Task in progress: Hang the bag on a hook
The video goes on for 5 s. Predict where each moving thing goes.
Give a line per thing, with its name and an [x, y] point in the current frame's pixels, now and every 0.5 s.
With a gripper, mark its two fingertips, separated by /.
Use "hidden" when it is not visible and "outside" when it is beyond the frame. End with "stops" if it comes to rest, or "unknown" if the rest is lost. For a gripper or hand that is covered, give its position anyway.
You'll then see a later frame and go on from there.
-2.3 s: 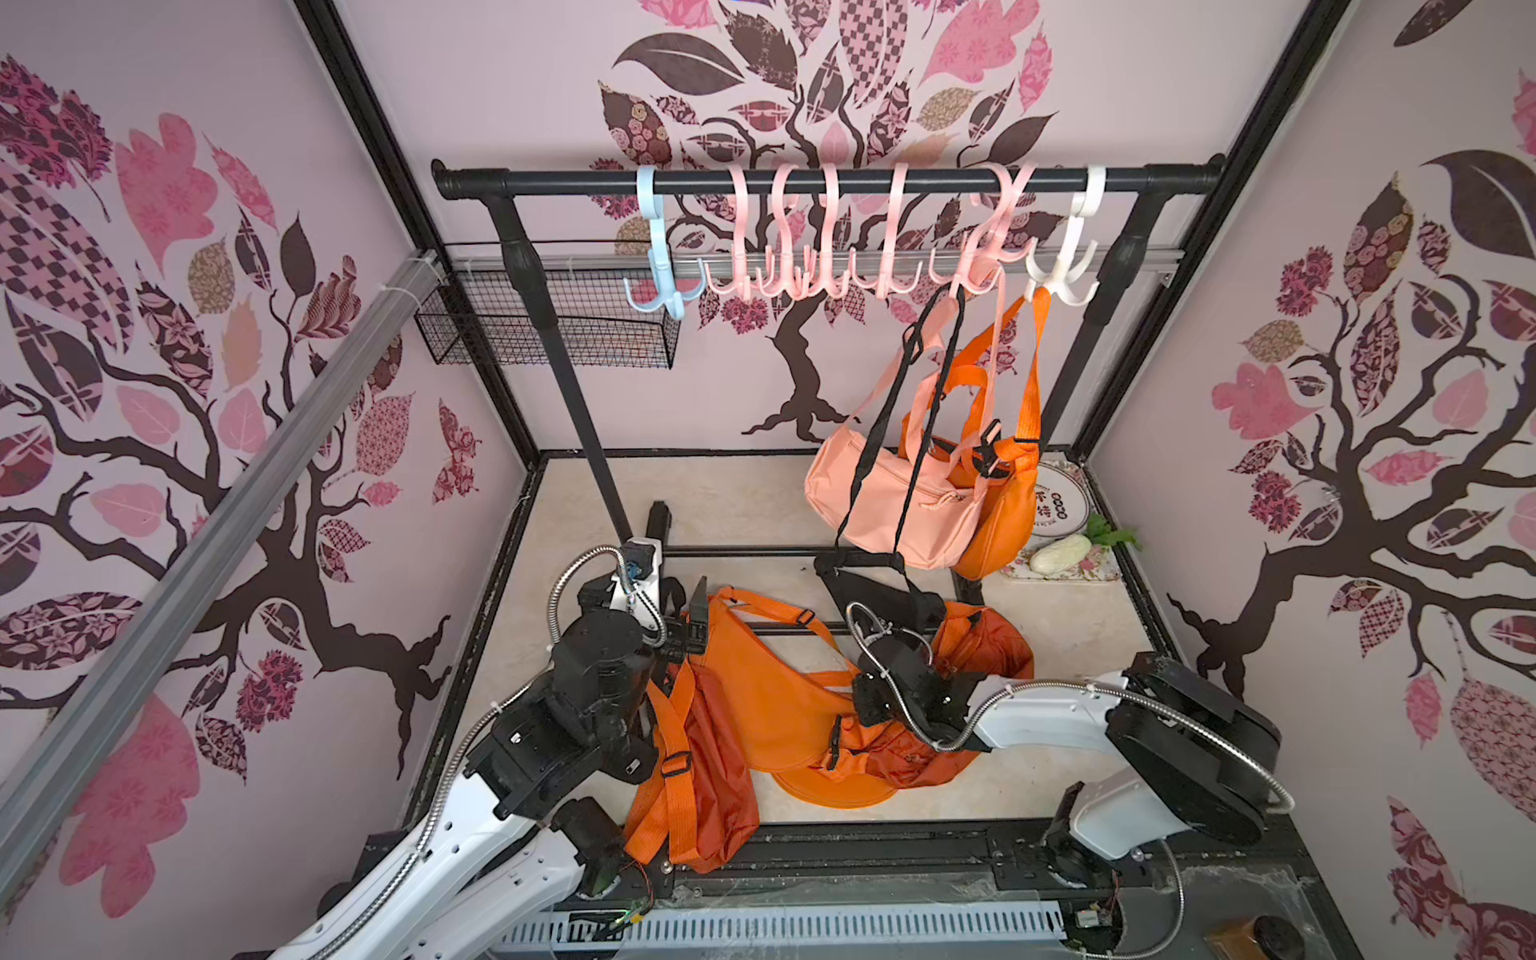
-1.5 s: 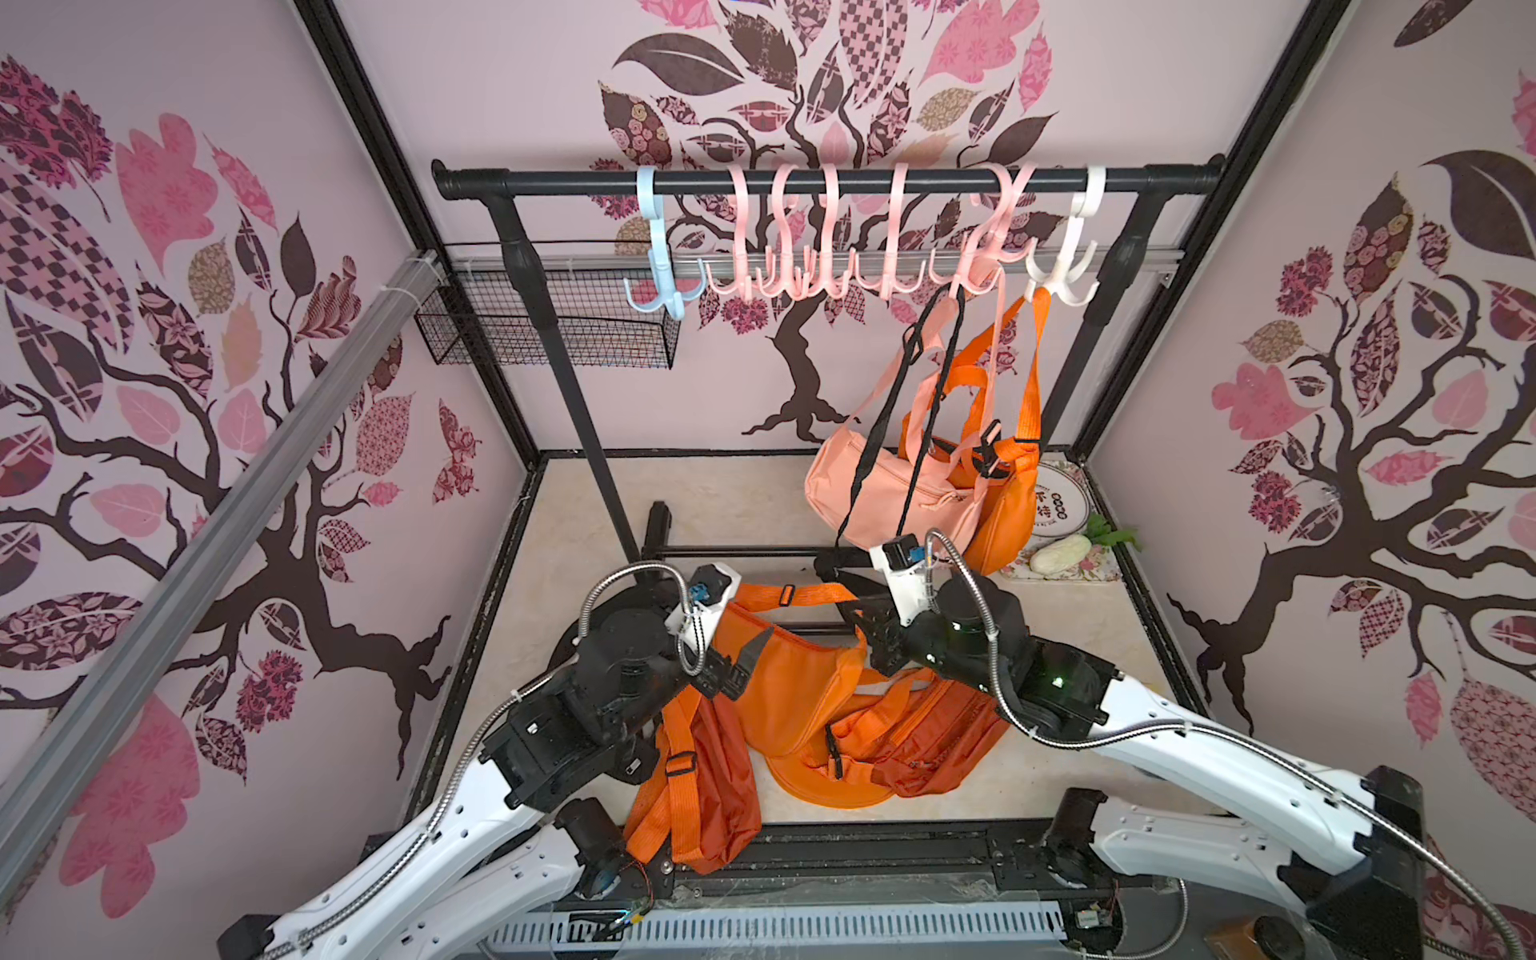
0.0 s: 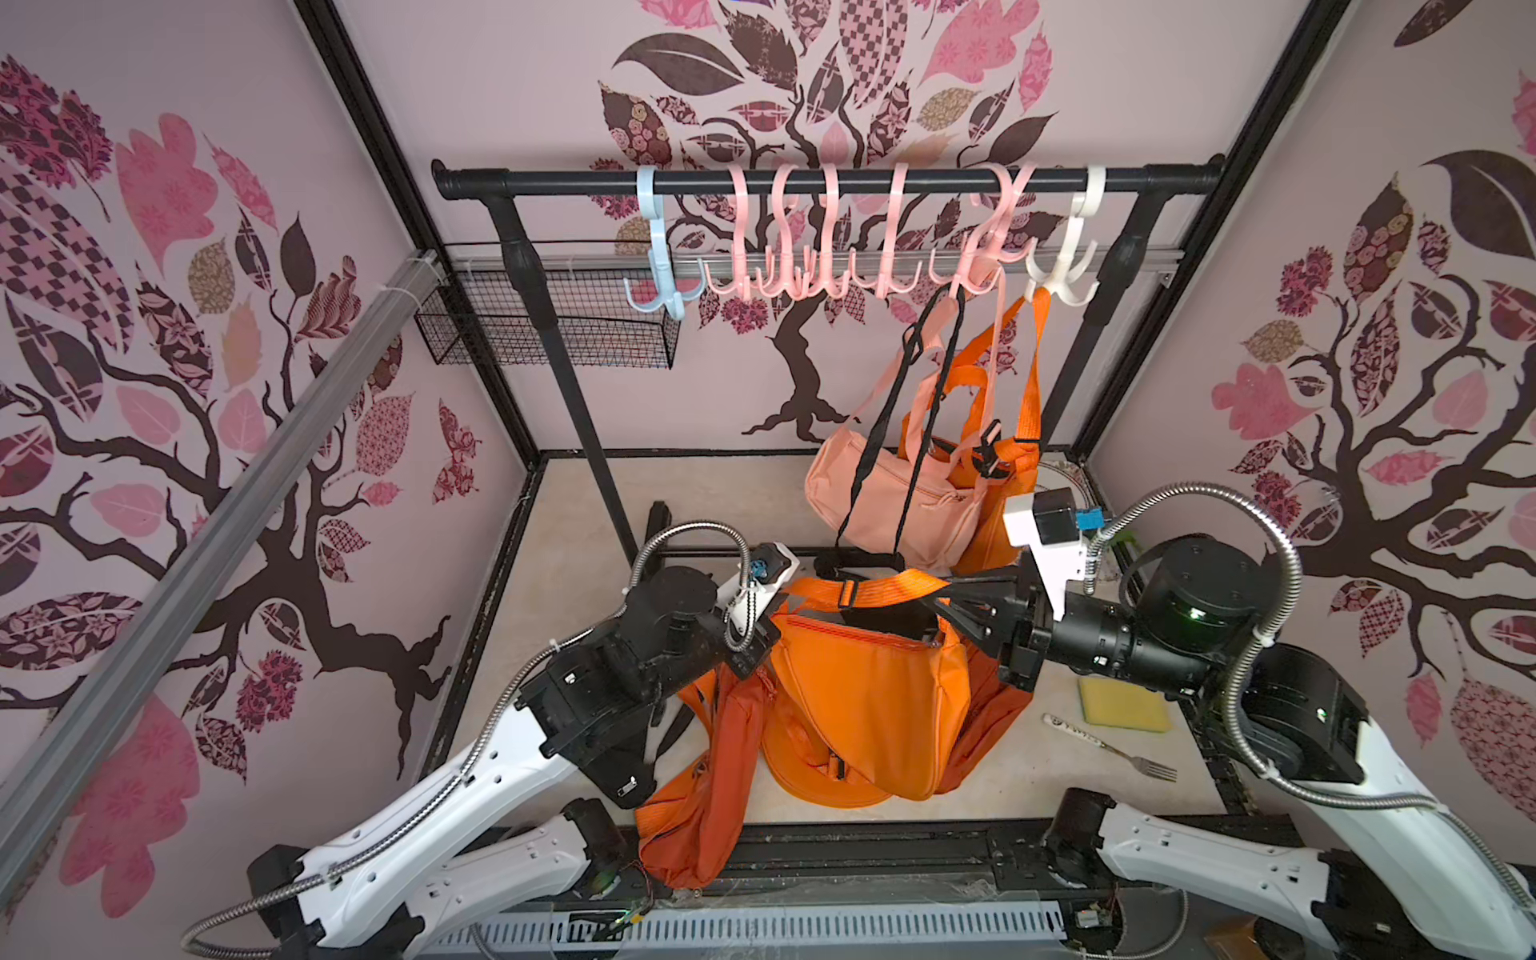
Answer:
bright orange crescent bag: [871, 696] [735, 627] [765, 679] [774, 694] [769, 692] [765, 708] [742, 735] [731, 751] [740, 750] stops
left gripper: [773, 595]/[782, 605] [740, 513]/[750, 523] [722, 522]/[730, 532] [725, 538]/[732, 547] [731, 550]/[739, 560] [734, 576]/[740, 587] [728, 609]/[732, 620] [726, 618]/[731, 628] [727, 616]/[732, 625] [719, 607]/[734, 624] [700, 587]/[738, 626]
right gripper: [924, 593]/[926, 602] [935, 567]/[915, 606] [869, 588]/[856, 634] [853, 600]/[836, 636] [858, 604]/[834, 631] [859, 618]/[834, 642] [843, 664]/[821, 681] [831, 699]/[819, 715] [812, 707]/[805, 722] [819, 686]/[817, 701] [863, 613]/[860, 625]

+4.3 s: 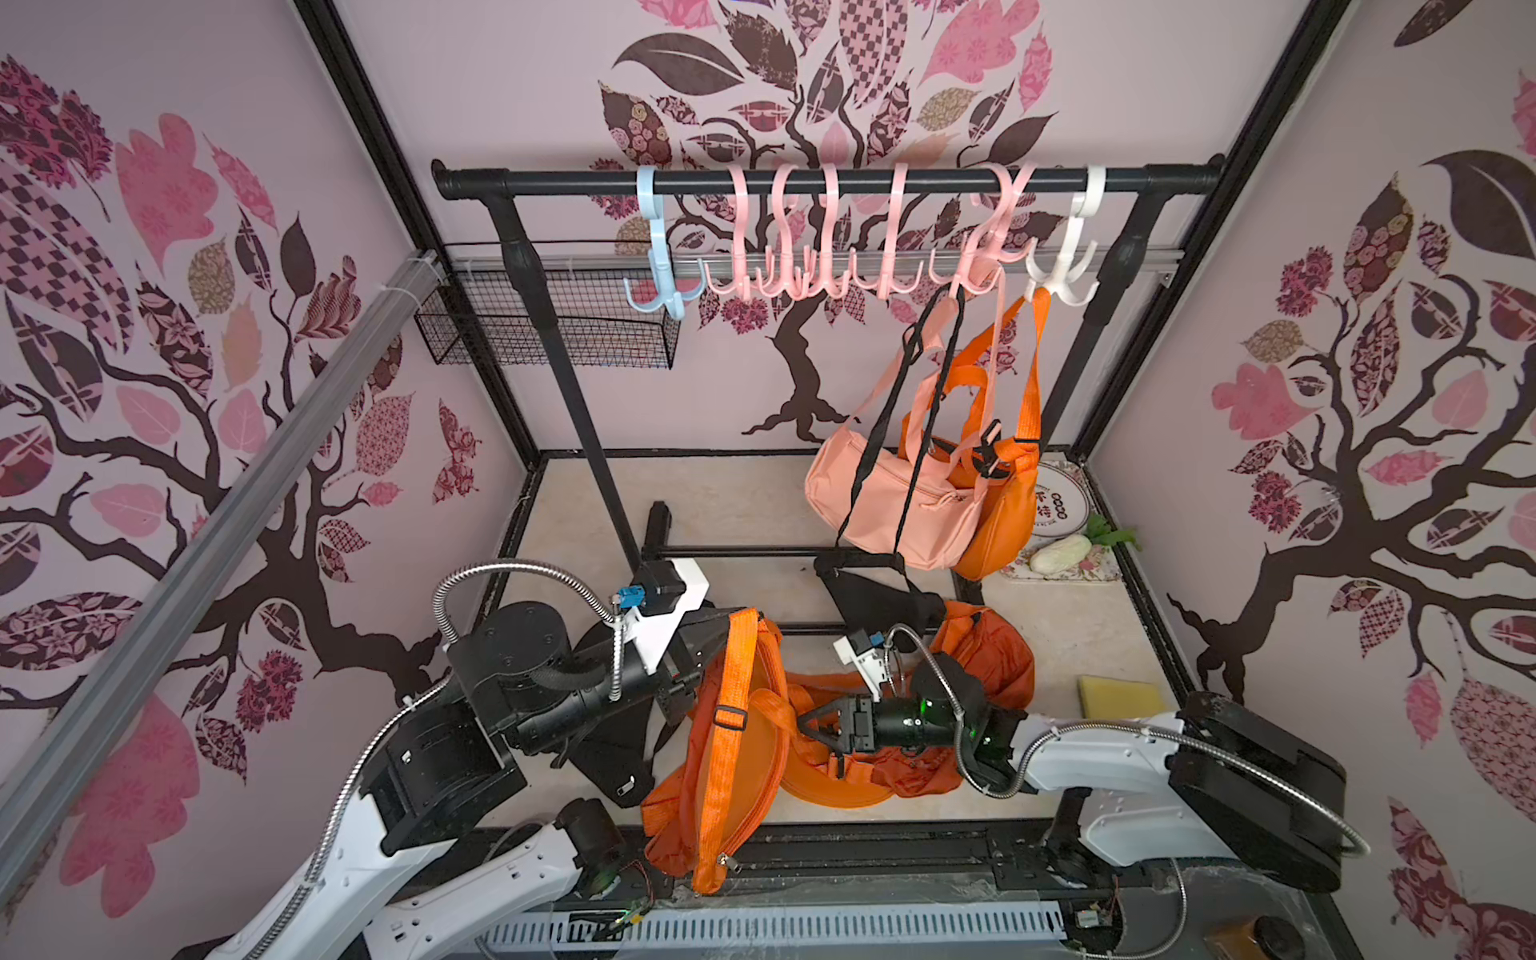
bright orange crescent bag: [742, 749] [745, 744] [748, 740] [780, 685] [770, 662] [927, 686] [999, 694] [982, 683] [963, 675] [888, 634] [803, 561]
left gripper: [727, 614]/[732, 624] [708, 595]/[736, 625] [688, 575]/[741, 626] [676, 491]/[745, 567] [671, 490]/[735, 577] [681, 501]/[751, 580] [777, 494]/[837, 567] [876, 503]/[912, 559] [908, 528]/[923, 552] [874, 461]/[882, 468] [836, 349]/[845, 357]
right gripper: [802, 715]/[799, 732] [845, 642]/[843, 656] [889, 569]/[886, 579] [949, 476]/[945, 485] [989, 425]/[983, 435] [1012, 411]/[1003, 426] [1016, 414]/[1006, 431] [1010, 420]/[1000, 437] [999, 421]/[990, 436] [957, 378]/[948, 389] [902, 310]/[894, 320]

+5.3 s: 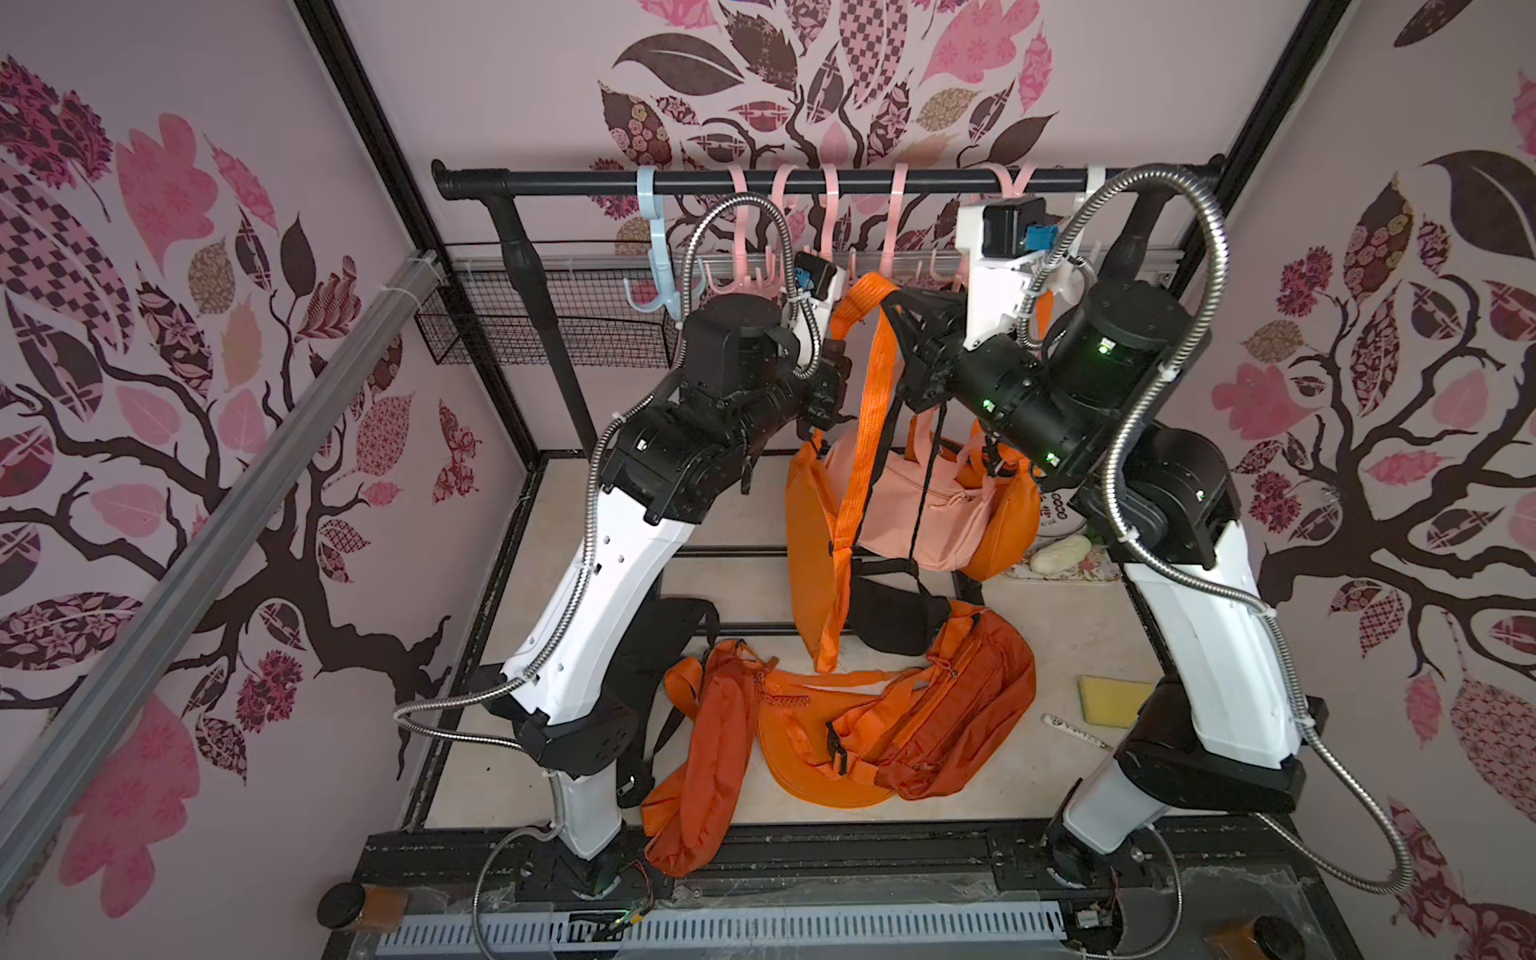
bright orange crescent bag: [823, 538] [832, 545] [834, 544] [830, 546] [837, 561] [846, 560] stops
pink multi-prong hook: [893, 245] [893, 245] [892, 244] [895, 239] [929, 233] [978, 234] [950, 240] stops
left gripper: [833, 334]/[842, 341] [842, 325]/[851, 332] [843, 315]/[853, 323] [841, 320]/[851, 327] [838, 346]/[861, 357] [813, 389]/[861, 409] [761, 499]/[809, 526] [659, 549]/[714, 566] [643, 547]/[698, 559] [555, 571]/[612, 557] [520, 581]/[579, 557]
right gripper: [890, 293]/[881, 302] [904, 273]/[894, 283] [917, 258]/[907, 267] [916, 279]/[907, 288] [929, 315]/[919, 325] [979, 317]/[971, 344] [1008, 374]/[1008, 439] [907, 579]/[902, 613] [878, 739]/[876, 758] [762, 715]/[762, 732] [707, 730]/[715, 745]

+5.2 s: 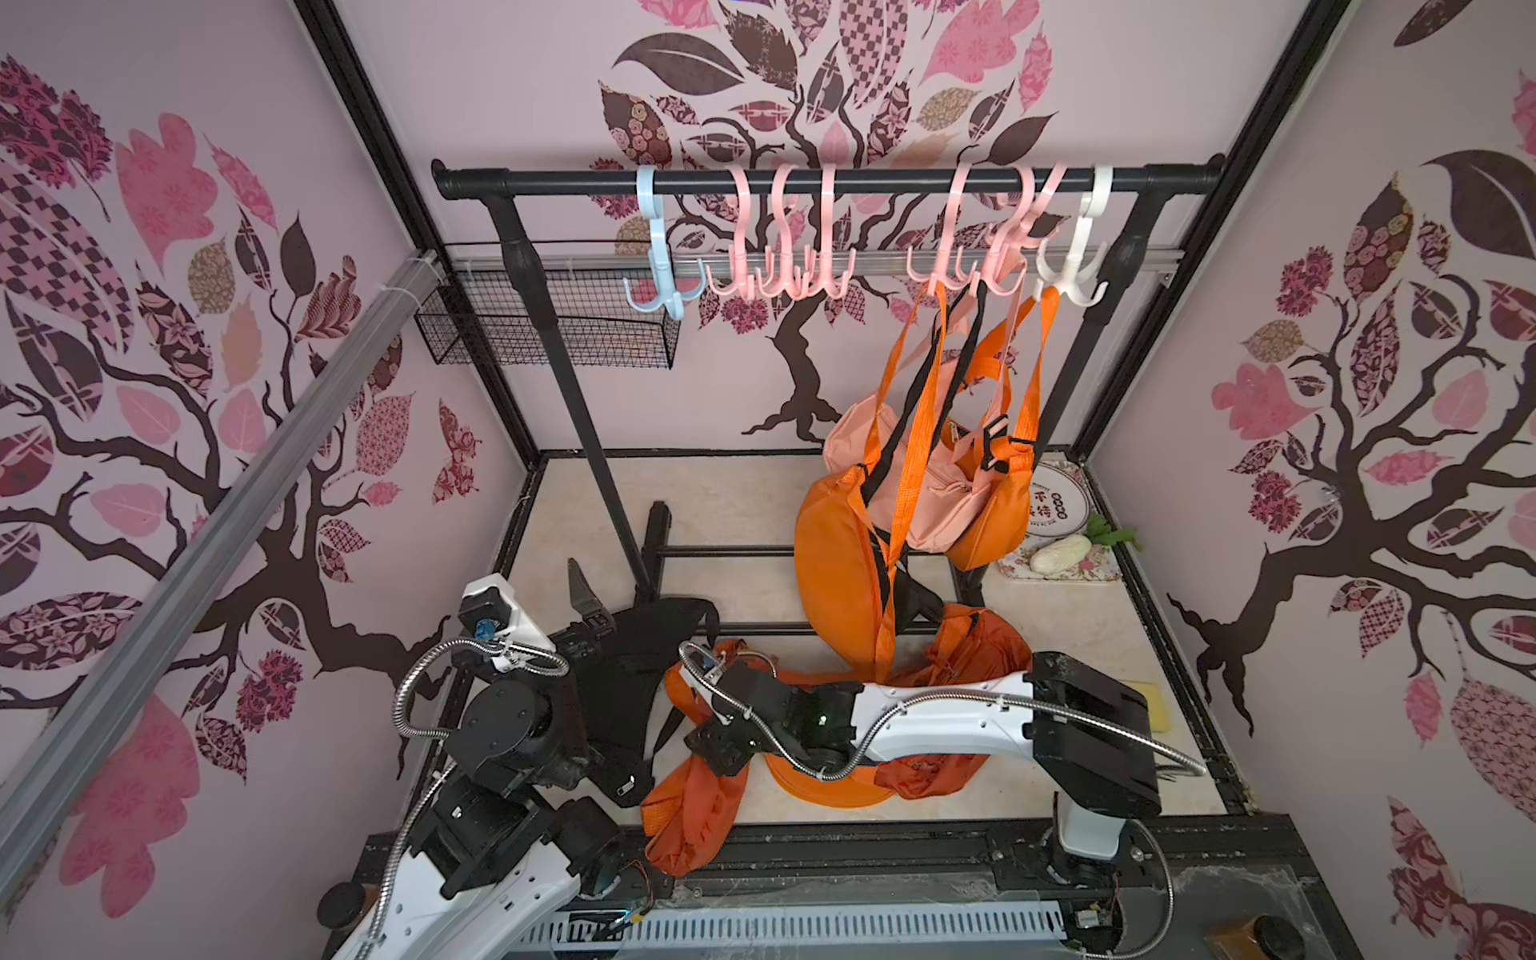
dark orange waist bag: [701, 770] [770, 768] [770, 770] [770, 770] [770, 770] [782, 746] [784, 636] [808, 613] [824, 666] [815, 670] [815, 591]
left gripper: [511, 583]/[571, 557] [514, 583]/[574, 557] [514, 583]/[574, 557] [514, 583]/[574, 557] [516, 583]/[578, 557] [576, 566]/[653, 569] [678, 549]/[740, 589] [733, 553]/[790, 596] [766, 540]/[810, 573] [774, 509]/[794, 524] [791, 418]/[800, 425]
right gripper: [691, 739]/[703, 754] [802, 732]/[811, 746] [715, 698]/[730, 722] [698, 686]/[718, 718] [708, 684]/[718, 696] [742, 576]/[746, 588] [793, 480]/[795, 492] [821, 472]/[820, 483] [839, 483]/[837, 492] [855, 477]/[853, 487] [863, 383]/[859, 393]

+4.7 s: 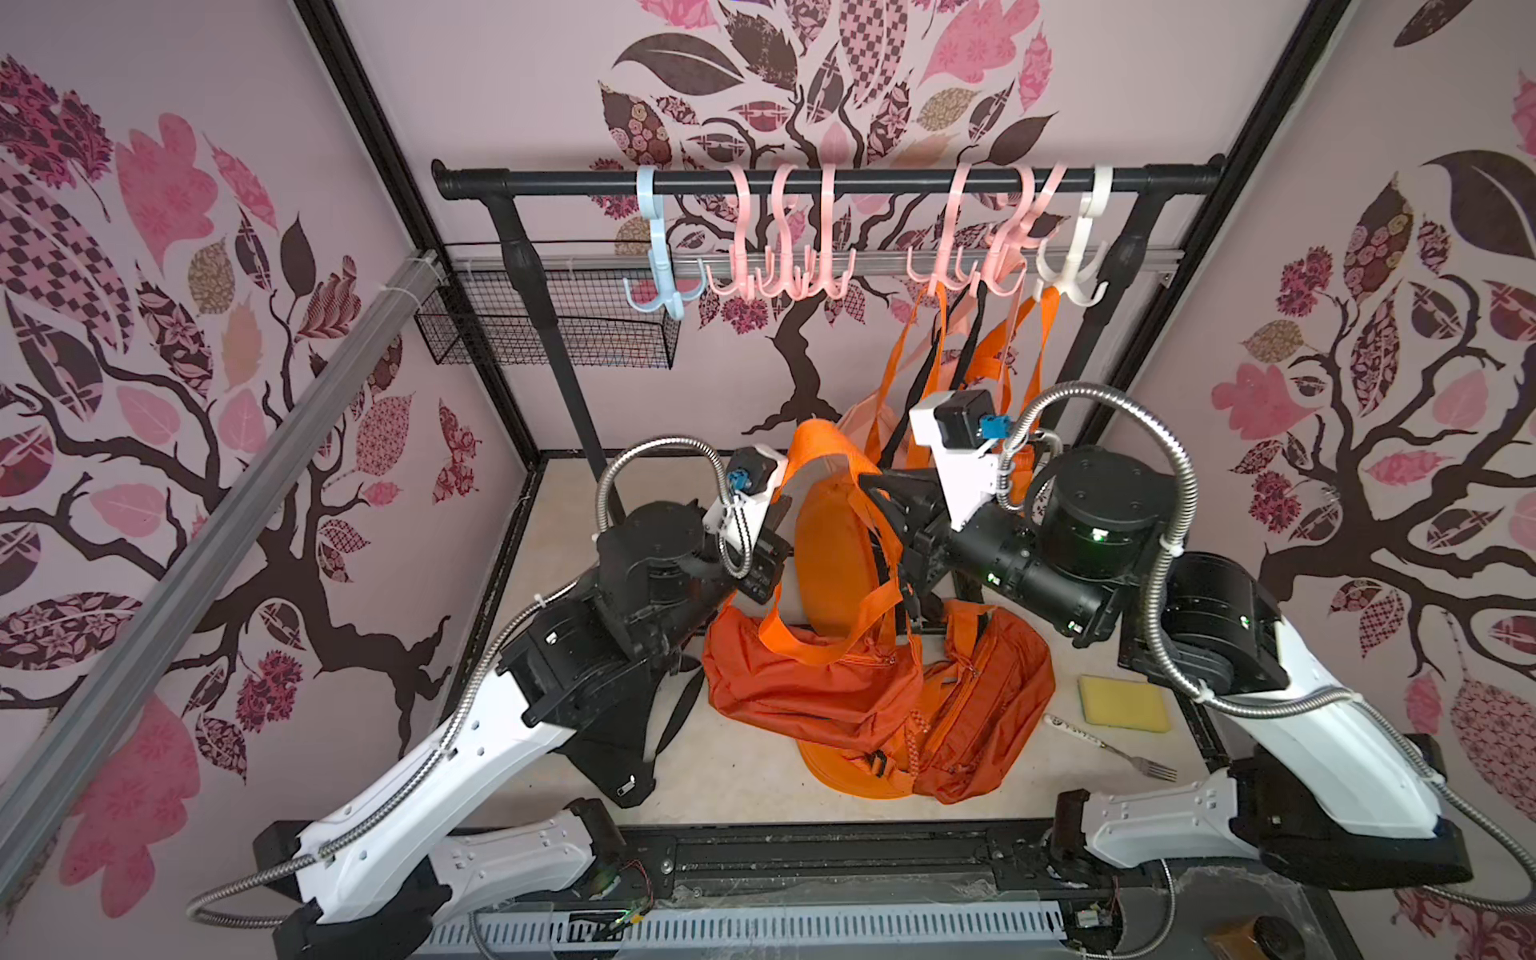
dark orange waist bag: [811, 672] [818, 538] [838, 526] [821, 509] [814, 523] [813, 525] [815, 519] stops
pink multi-prong hook: [826, 245] [826, 245] [826, 245] [826, 245] [819, 236] [828, 232] [849, 232] [870, 231] stops
left gripper: [778, 497]/[787, 504] [799, 365]/[809, 372] [814, 353]/[823, 360] [790, 341]/[799, 348] [800, 356]/[809, 363] [791, 383]/[808, 394] [769, 416]/[798, 435] [748, 450]/[789, 476] [716, 484]/[763, 509] [678, 519]/[727, 538] [648, 547]/[698, 562]
right gripper: [862, 475]/[859, 485] [864, 322]/[859, 331] [862, 283]/[854, 293] [859, 271]/[852, 281] [839, 305]/[835, 315] [852, 333]/[853, 353] [889, 355]/[896, 394] [926, 377]/[938, 435] [930, 469]/[942, 526] [912, 607]/[920, 651] [896, 721]/[901, 754]

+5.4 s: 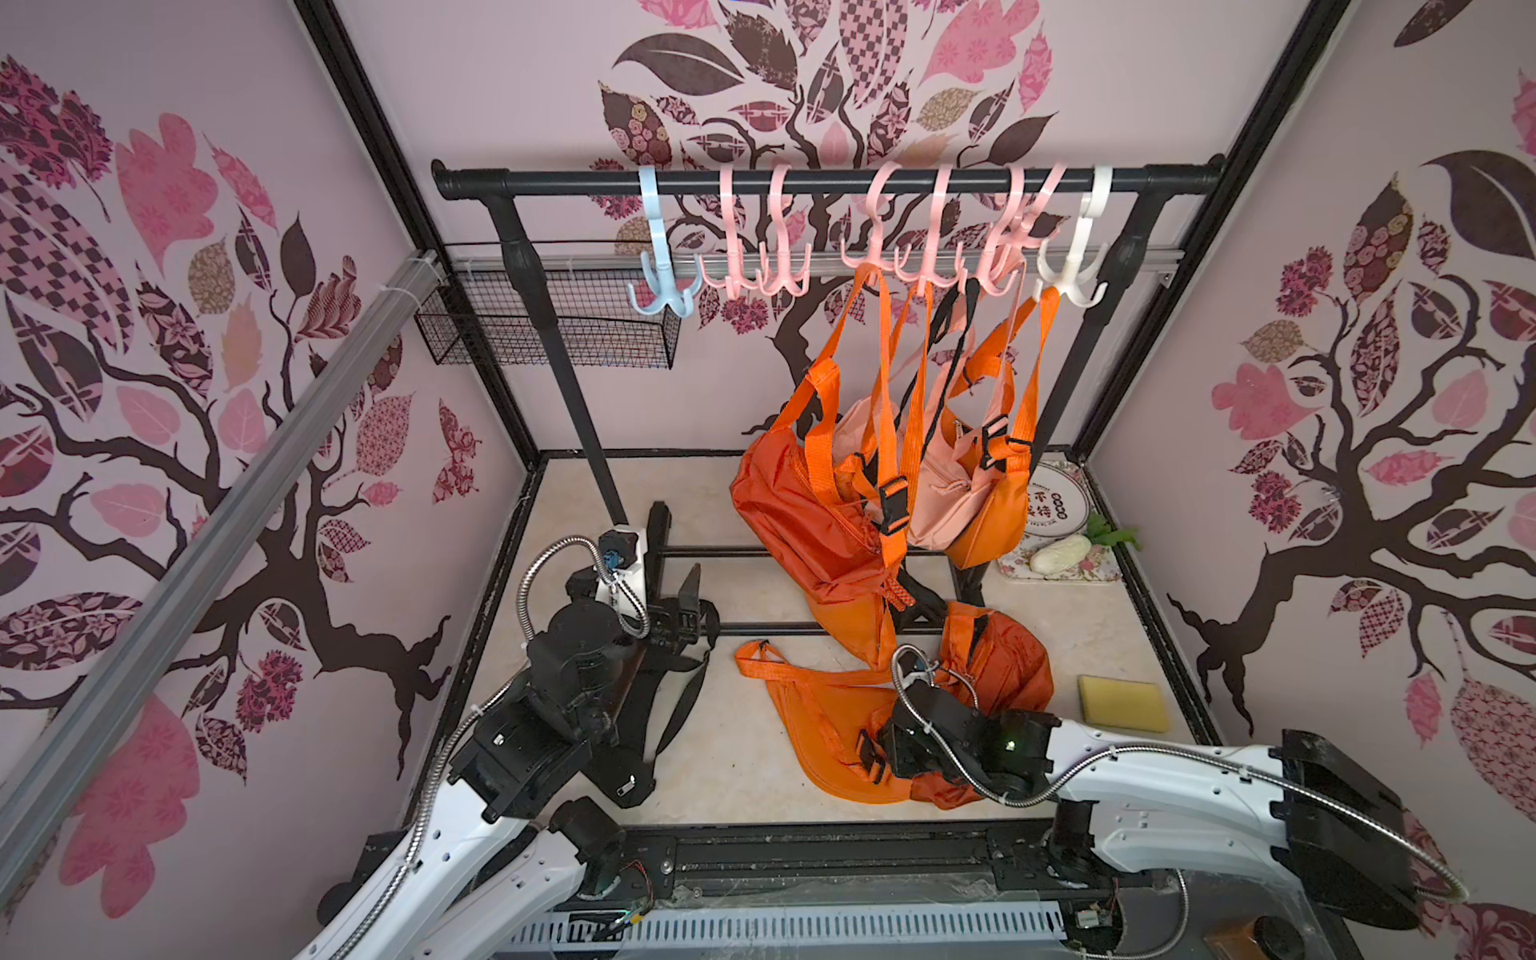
dark orange waist bag: [970, 708] [970, 708] [970, 708] [970, 708] [970, 708] [939, 726] [889, 755] [866, 758] [864, 746] [848, 766] [851, 778]
left gripper: [648, 547]/[698, 562] [648, 547]/[698, 562] [651, 549]/[704, 563] [654, 550]/[706, 565] [655, 550]/[707, 566] [685, 559]/[737, 589] [734, 574]/[785, 626] [765, 587]/[811, 657] [779, 604]/[816, 678] [798, 623]/[832, 689] [807, 626]/[835, 685]
right gripper: [888, 737]/[895, 763] [864, 710]/[874, 744] [869, 704]/[880, 736] [877, 689]/[885, 709] [877, 682]/[883, 696] [879, 671]/[882, 682] [880, 661]/[880, 671] [873, 651]/[871, 661] [854, 648]/[852, 658] [845, 659]/[843, 670] [851, 676]/[851, 688]

